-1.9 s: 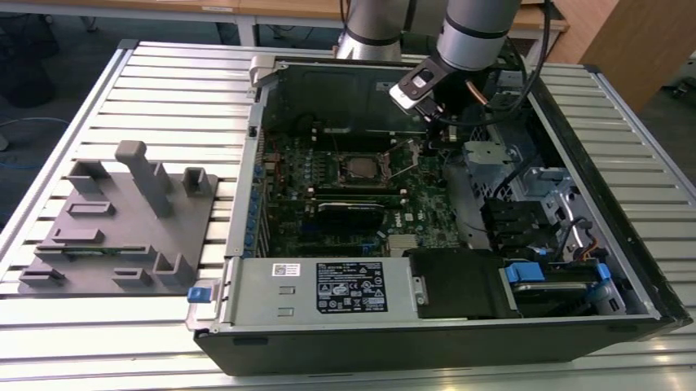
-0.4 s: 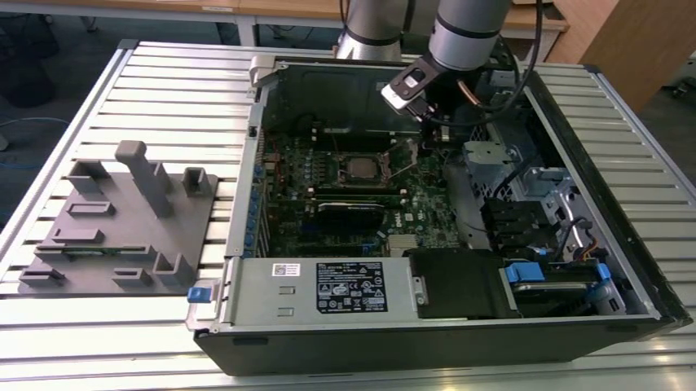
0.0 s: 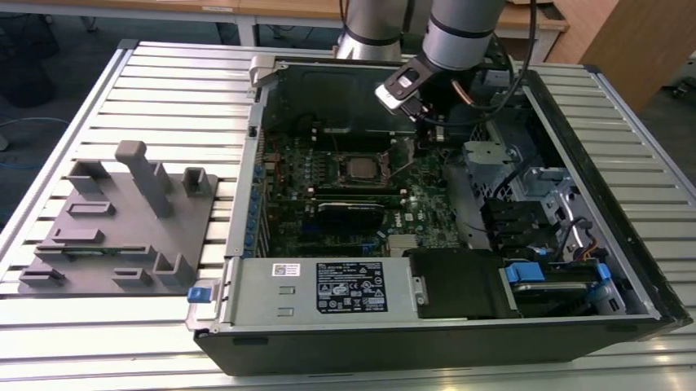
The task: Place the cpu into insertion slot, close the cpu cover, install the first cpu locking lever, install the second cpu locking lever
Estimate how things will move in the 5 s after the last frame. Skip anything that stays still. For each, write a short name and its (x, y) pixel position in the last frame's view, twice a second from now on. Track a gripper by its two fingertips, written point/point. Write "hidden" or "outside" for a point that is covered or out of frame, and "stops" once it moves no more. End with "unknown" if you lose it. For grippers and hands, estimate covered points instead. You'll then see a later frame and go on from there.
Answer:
metal CPU socket cover: (400, 155) (396, 154) (391, 153) (386, 152) (377, 158) (368, 164) (362, 167) stops
gripper: (417, 161)/(417, 160) (410, 161)/(409, 161) (402, 161)/(402, 161) (397, 161)/(397, 161) (391, 161)/(391, 161) (386, 161)/(386, 161) (383, 161)/(383, 161) stops

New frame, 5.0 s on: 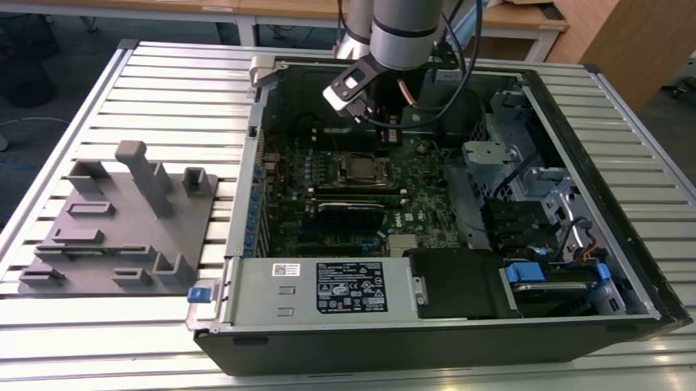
gripper: (380, 162)/(380, 162) (376, 163)/(376, 162) (371, 164)/(371, 164) stops

